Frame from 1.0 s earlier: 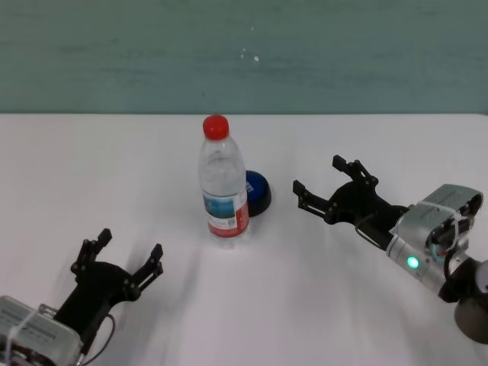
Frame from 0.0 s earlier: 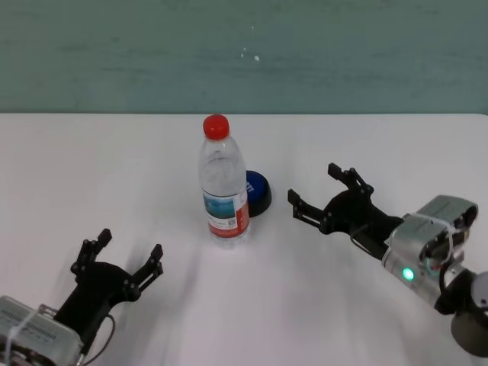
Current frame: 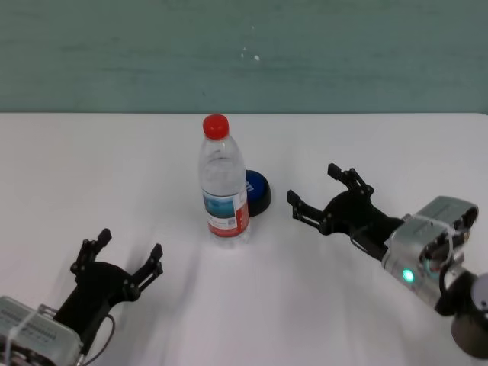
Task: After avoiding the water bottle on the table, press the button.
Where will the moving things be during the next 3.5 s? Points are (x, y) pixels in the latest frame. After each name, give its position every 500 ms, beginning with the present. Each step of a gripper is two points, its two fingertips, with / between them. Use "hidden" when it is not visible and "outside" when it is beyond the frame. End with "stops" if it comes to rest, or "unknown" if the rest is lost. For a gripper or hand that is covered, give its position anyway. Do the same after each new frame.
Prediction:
robot's right gripper: (288, 189)/(327, 165) (286, 201)/(327, 177) (281, 213)/(321, 192) (279, 221)/(318, 200) stops

